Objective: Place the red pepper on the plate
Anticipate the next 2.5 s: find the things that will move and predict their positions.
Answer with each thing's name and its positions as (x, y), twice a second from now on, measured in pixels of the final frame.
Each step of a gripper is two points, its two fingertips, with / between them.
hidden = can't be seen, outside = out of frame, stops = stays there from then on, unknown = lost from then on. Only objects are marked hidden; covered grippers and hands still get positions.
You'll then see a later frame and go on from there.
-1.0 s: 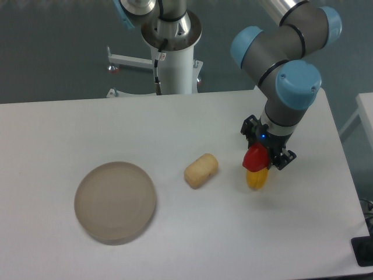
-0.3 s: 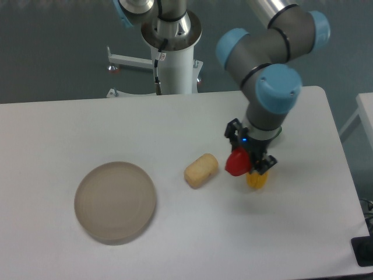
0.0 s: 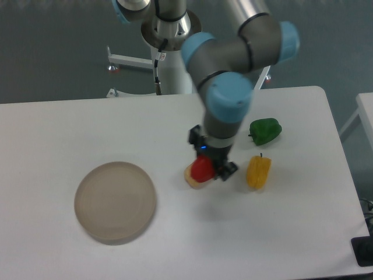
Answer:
red pepper: (203, 169) (146, 181) (122, 191) (119, 197) stops
gripper: (219, 171)/(210, 162) (150, 186)/(142, 176) (131, 193)/(122, 181) (134, 210)/(117, 186) (158, 204)/(138, 179) (218, 178)/(195, 154)

